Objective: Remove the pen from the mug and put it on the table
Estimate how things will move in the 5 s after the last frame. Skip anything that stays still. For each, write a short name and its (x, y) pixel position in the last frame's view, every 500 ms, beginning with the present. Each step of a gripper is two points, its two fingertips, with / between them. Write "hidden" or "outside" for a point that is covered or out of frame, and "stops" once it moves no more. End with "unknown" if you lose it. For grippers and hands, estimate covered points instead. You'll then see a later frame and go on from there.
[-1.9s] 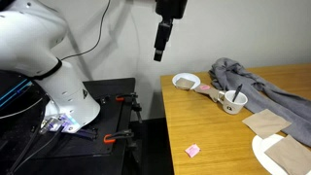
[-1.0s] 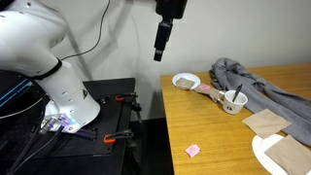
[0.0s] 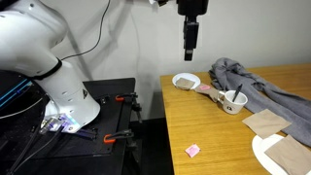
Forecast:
gripper: (189, 60)/(187, 49) (210, 63)/(204, 51) (223, 65)/(214, 53) (234, 69)/(218, 58) (241, 70)/(221, 61) (241, 70)/(221, 62) (242, 71)/(222, 64) (244, 78)/(223, 72) (246, 84)/(225, 78) (248, 86)/(228, 80) (246, 89)/(231, 84)

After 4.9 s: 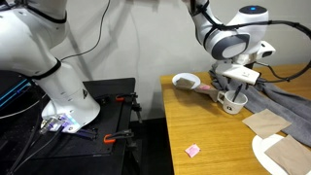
black pen: (236, 96) (236, 96) (236, 96) (237, 94) (237, 84) (224, 82) (206, 87) (194, 96) (190, 102) (192, 106) (197, 109)
gripper: (247, 88)/(230, 83) (246, 91)/(233, 86) (243, 91)/(237, 89) (245, 86)/(241, 85) (246, 74)/(243, 73) (236, 68)/(233, 67) (215, 77)/(211, 76) (201, 86)/(197, 85) (196, 94)/(192, 93) (194, 98)/(191, 97) (195, 101)/(192, 100)

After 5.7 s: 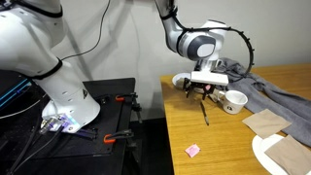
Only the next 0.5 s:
gripper: (203, 98)/(188, 97) (214, 83)/(195, 82)

